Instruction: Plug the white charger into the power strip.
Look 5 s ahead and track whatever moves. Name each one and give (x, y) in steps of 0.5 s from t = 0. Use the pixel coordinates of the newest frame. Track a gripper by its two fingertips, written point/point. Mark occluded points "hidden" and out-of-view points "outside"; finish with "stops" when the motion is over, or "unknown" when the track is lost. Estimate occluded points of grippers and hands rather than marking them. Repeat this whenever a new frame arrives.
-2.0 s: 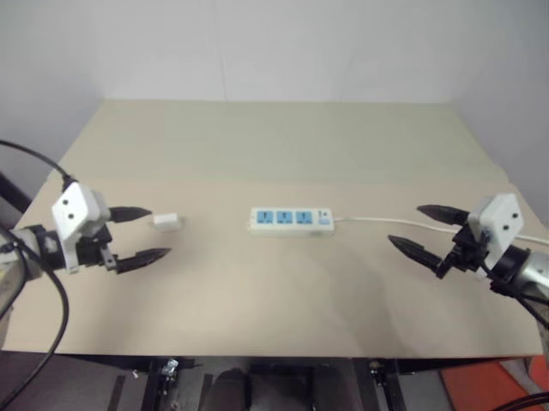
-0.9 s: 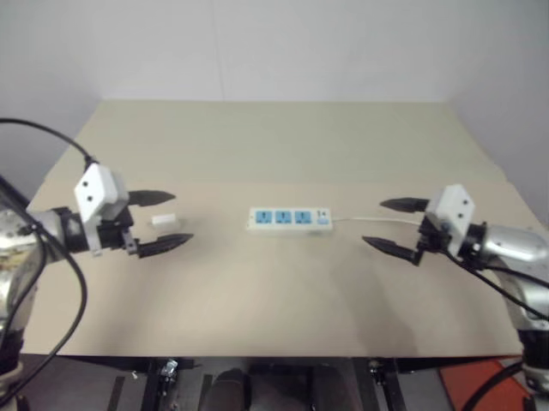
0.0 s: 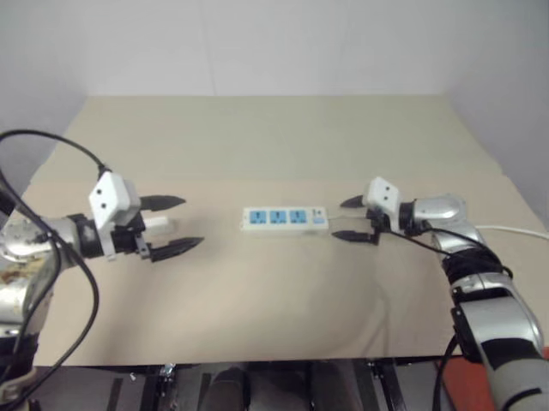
white power strip with blue sockets: (285, 220) (277, 211) (284, 223) (292, 235) (295, 238) (296, 238) (297, 238) (294, 238) (290, 239) (286, 240) (280, 244)
left gripper: (187, 200)/(205, 238) (187, 204)/(207, 241) (190, 203)/(209, 241) (192, 202)/(212, 240) (199, 203)/(216, 241) (202, 204)/(218, 243) (205, 204)/(220, 245) (205, 205)/(220, 245) (204, 205)/(218, 245) (203, 207)/(216, 246) (192, 200)/(207, 237)
right gripper: (340, 205)/(331, 234) (328, 211)/(323, 223) (335, 231)/(331, 240) (343, 252)/(339, 258) (337, 247)/(329, 262) (329, 239)/(318, 258) (321, 230)/(307, 254) (318, 231)/(303, 256) (315, 235)/(299, 261) (312, 236)/(297, 261) (307, 238)/(293, 264)

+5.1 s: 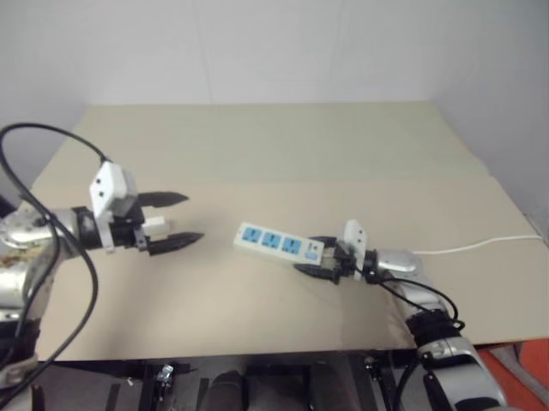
white power strip with blue sockets: (279, 245) (264, 271) (256, 279) (255, 279) (254, 279) (254, 278) (253, 278) (252, 278) (253, 274) (258, 271) (260, 271)
white charger: (154, 225) (152, 226) (150, 226) (150, 226) (152, 225) (154, 224) (185, 200) (248, 189) (275, 228) (270, 242) (270, 254)
left gripper: (190, 198)/(205, 235) (154, 177)/(169, 210) (144, 204)/(145, 234) (151, 211)/(148, 240) (156, 214)/(155, 238) (159, 217)/(159, 237) (192, 194)/(194, 211) (257, 180)/(261, 196) (284, 213)/(290, 229) (278, 227)/(285, 244) (278, 240)/(284, 256)
right gripper: (305, 238)/(293, 265) (291, 253)/(288, 287) (283, 259)/(281, 295) (282, 260)/(280, 296) (282, 261)/(278, 297) (282, 261)/(277, 297) (282, 261)/(276, 296) (280, 259)/(274, 294) (281, 256)/(275, 291) (284, 254)/(279, 289) (286, 254)/(281, 289)

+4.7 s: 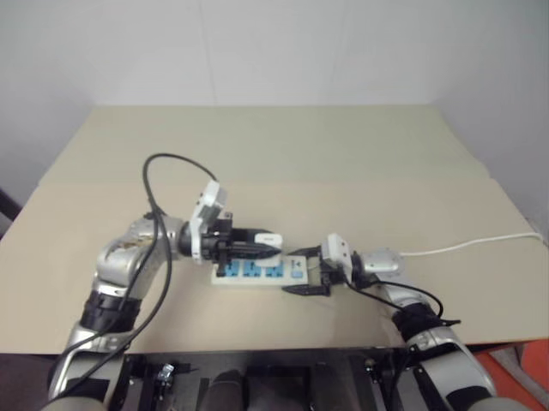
white charger: (269, 249) (272, 256) (274, 261) (276, 261) (276, 262) (276, 264) (275, 266) (274, 267) (275, 268) (275, 268) (280, 268)
left gripper: (276, 235)/(282, 251) (279, 243)/(285, 259) (281, 250)/(286, 265) (283, 249)/(288, 265) (284, 250)/(289, 265) (283, 252)/(289, 268) (283, 255)/(288, 270) (282, 257)/(287, 272) (283, 259)/(288, 274) (284, 259)/(288, 275) (271, 256)/(273, 280)

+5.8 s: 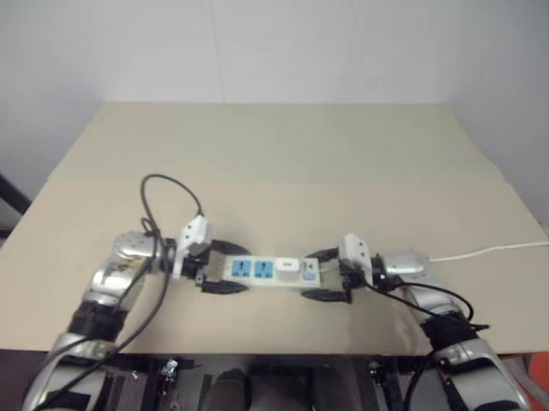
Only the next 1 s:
left gripper: (250, 252)/(250, 288) (214, 244)/(216, 283) (180, 240)/(184, 281)
right gripper: (304, 257)/(300, 294) (348, 248)/(342, 283) (389, 238)/(381, 273)

